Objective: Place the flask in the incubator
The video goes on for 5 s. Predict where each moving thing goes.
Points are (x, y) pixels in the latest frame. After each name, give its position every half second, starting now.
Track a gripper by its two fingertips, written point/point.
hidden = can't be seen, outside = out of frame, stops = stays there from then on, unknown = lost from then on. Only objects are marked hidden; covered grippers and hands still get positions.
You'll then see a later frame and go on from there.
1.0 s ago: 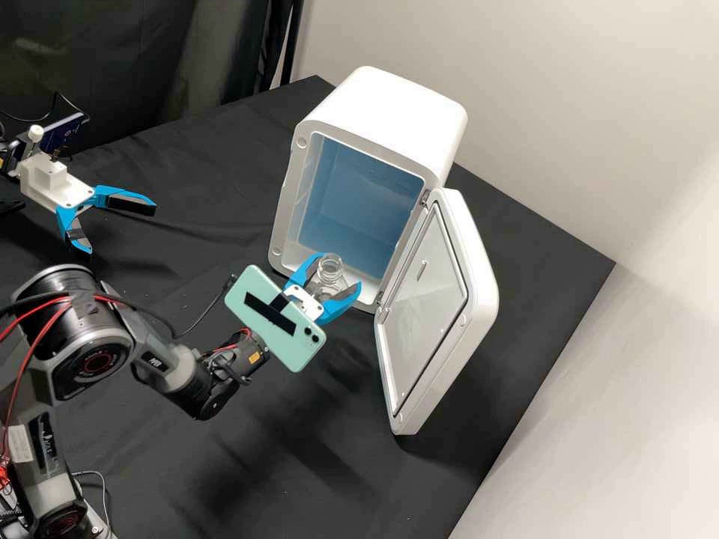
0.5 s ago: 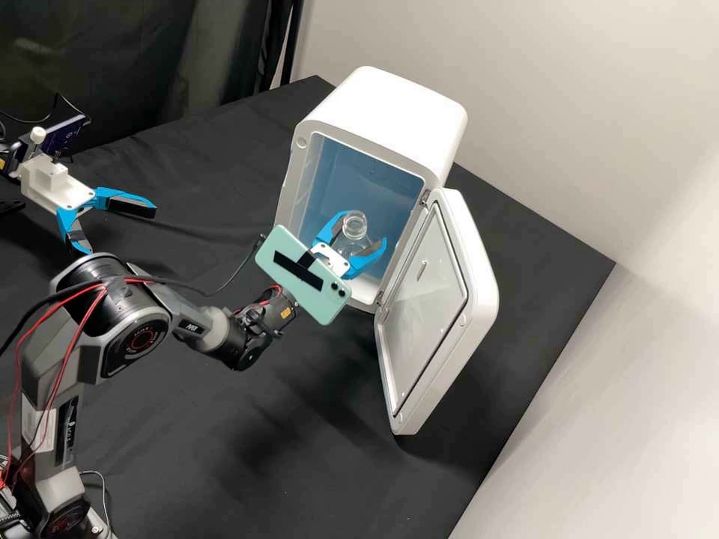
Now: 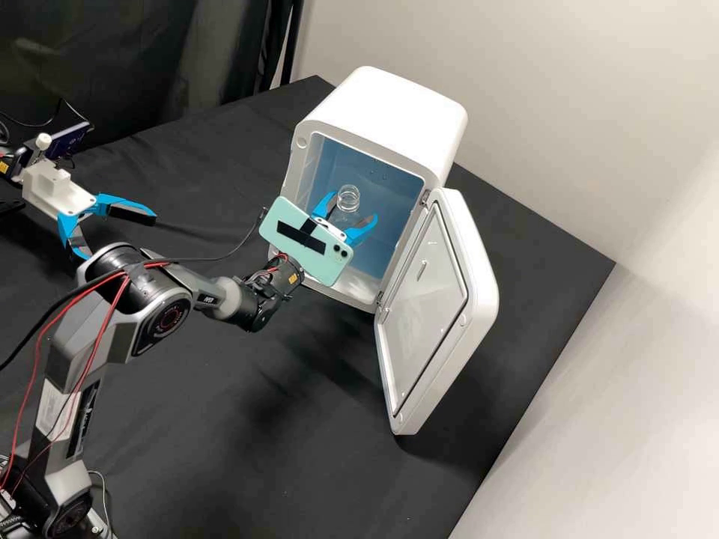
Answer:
clear glass flask: (344, 214) (351, 213) (358, 209) (360, 207) (362, 207) (363, 207) (353, 214) (344, 221) stops
left gripper: (90, 262)/(156, 218) (86, 271)/(153, 230) (84, 276)/(152, 234) stops
right gripper: (336, 192)/(377, 216) (345, 196)/(381, 218) (352, 193)/(385, 215) (354, 192)/(386, 213) (355, 191)/(388, 212) (356, 192)/(389, 213) (346, 199)/(379, 220) (338, 207)/(370, 227) stops

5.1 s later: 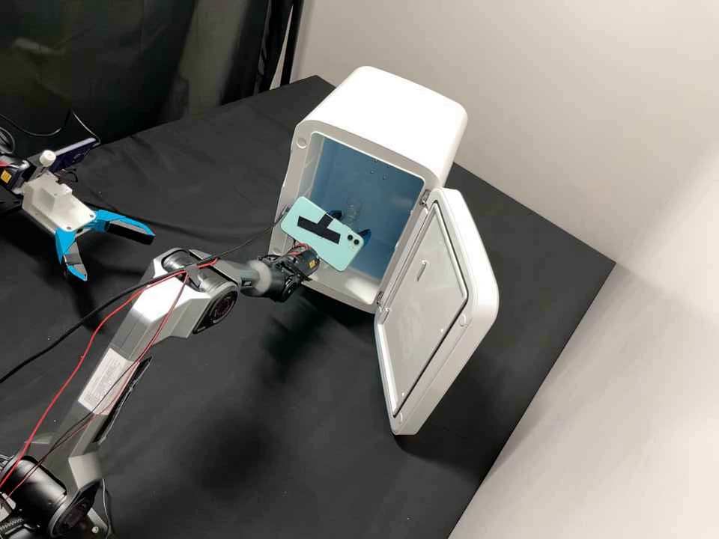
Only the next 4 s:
right gripper: (339, 211)/(371, 230) (340, 211)/(372, 231) (342, 212)/(373, 232) (342, 213)/(374, 233) (341, 215)/(374, 237) (329, 219)/(376, 249) (325, 220)/(378, 253) stops

